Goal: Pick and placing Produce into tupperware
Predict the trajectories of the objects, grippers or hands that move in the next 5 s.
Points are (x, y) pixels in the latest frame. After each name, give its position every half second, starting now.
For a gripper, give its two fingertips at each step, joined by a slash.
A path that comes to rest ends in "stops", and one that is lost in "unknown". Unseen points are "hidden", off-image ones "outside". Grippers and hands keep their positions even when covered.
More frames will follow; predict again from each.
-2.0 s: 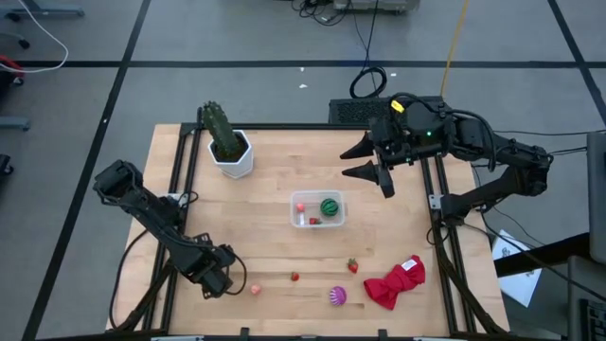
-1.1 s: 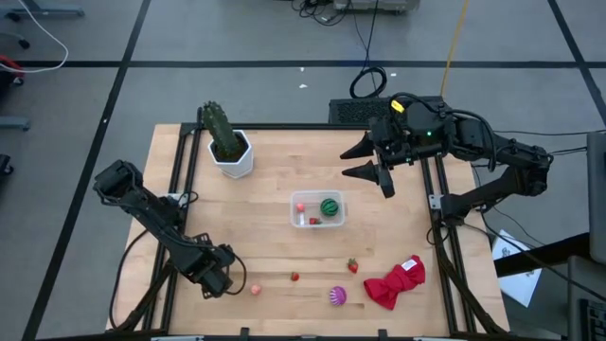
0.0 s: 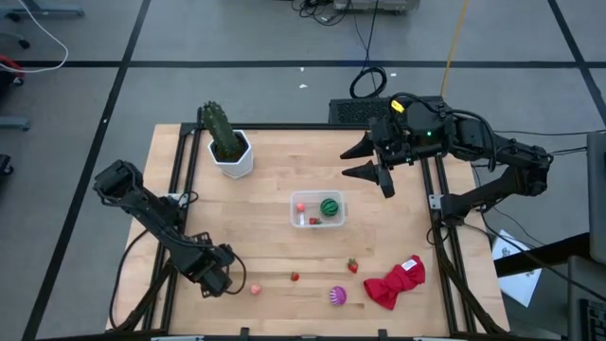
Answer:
large red toy fruit: hidden hidden hidden hidden hidden hidden hidden (287, 222) (294, 247) (300, 278) (296, 286)
small red strawberry: (294, 277) (294, 277) (294, 277) (294, 277) (294, 277) (294, 277) (294, 277) (294, 277) (294, 278) (290, 283) (286, 286)
robot's left gripper: (207, 256)/(212, 280) (207, 256)/(213, 279) (210, 261)/(214, 276) (210, 262)/(214, 276) (212, 262)/(216, 275) (221, 260)/(226, 272) (244, 255)/(248, 268) (270, 228)/(277, 241) (292, 210)/(298, 225) (278, 206)/(287, 221) (275, 232)/(284, 248)
robot's right gripper: (343, 172)/(341, 158) (342, 170)/(340, 156) (342, 170)/(340, 156) (342, 170)/(340, 156) (342, 170)/(340, 156) (342, 170)/(340, 156) (342, 170)/(340, 156) (342, 170)/(341, 157) (360, 167)/(358, 153) (391, 167)/(389, 153) (379, 174)/(377, 160)

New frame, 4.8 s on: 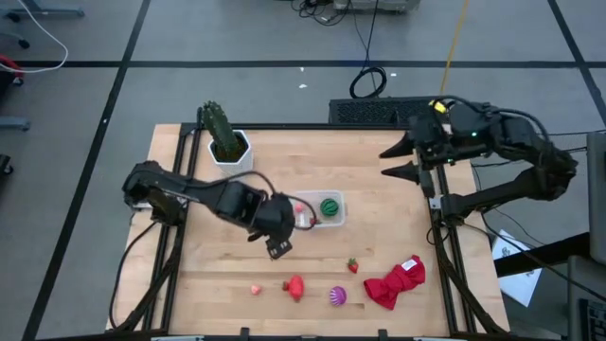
robot's left gripper: (274, 221)/(283, 237) (283, 242)/(293, 257) (287, 275)/(301, 285) (286, 281)/(299, 293) (290, 287)/(301, 302) (296, 282)/(305, 298) (297, 287)/(305, 305) (290, 283)/(303, 306) (284, 274)/(298, 298) (287, 278)/(299, 302) (290, 273)/(300, 296)
robot's right gripper: (382, 172)/(380, 157) (377, 176)/(376, 162) (380, 175)/(378, 161) (379, 174)/(378, 160) (379, 173)/(377, 159) (379, 173)/(377, 159) (379, 173)/(377, 159) (379, 174)/(377, 160) (378, 173)/(376, 158) (370, 173)/(369, 159) (362, 176)/(361, 162)

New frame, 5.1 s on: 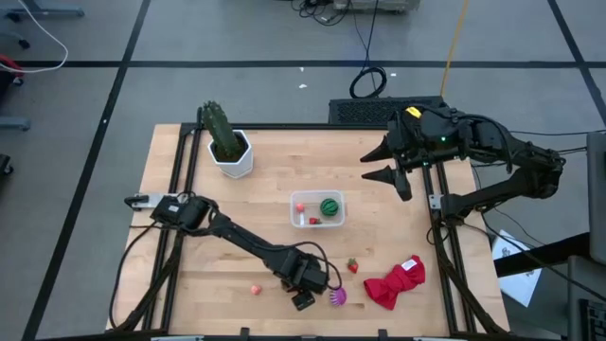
large red toy fruit: hidden (294, 284) (293, 283) (291, 281) (289, 280) (287, 273) (283, 261) (281, 238) (306, 199) (317, 197) (310, 207)
robot's left gripper: (291, 271)/(302, 293) (296, 268)/(306, 292) (295, 267)/(305, 289) (296, 271)/(302, 282) (293, 270)/(299, 283) (292, 268)/(297, 280) (286, 253)/(291, 265) (285, 229)/(292, 242) (316, 192)/(323, 203) (321, 190)/(329, 202) (323, 201)/(331, 213)

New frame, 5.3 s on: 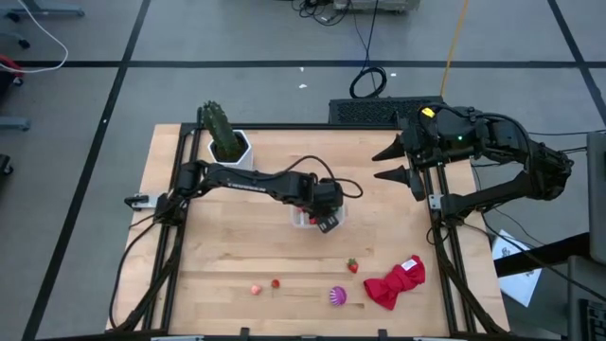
robot's left gripper: (321, 202)/(328, 212) (314, 201)/(322, 213) (315, 201)/(323, 213) (306, 207)/(313, 221) (265, 260)/(277, 274) (258, 271)/(271, 287) (247, 277)/(265, 295) (248, 283)/(266, 297) stops

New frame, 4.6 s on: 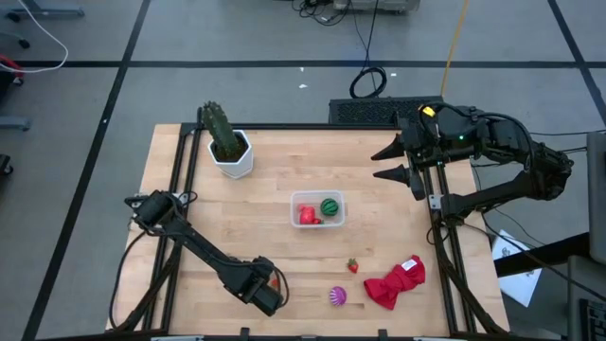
robot's left gripper: (249, 286)/(266, 298) (249, 285)/(266, 297) (247, 282)/(264, 294) (247, 283)/(263, 295) (255, 285)/(264, 292) (254, 287)/(262, 293) (250, 292)/(258, 298) (251, 290)/(259, 296) (253, 291)/(258, 295) (259, 281)/(264, 284) (299, 233)/(303, 236)

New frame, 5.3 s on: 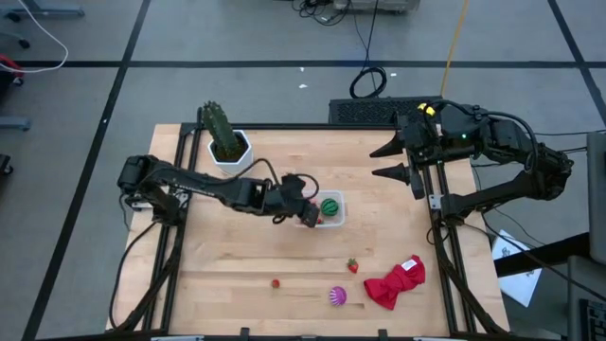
robot's left gripper: (312, 204)/(316, 207) (317, 212)/(322, 214) (312, 209)/(317, 210) (314, 208)/(319, 209) (315, 208)/(320, 210) (317, 211)/(321, 214) (315, 205)/(320, 208) (314, 215)/(318, 218) stops

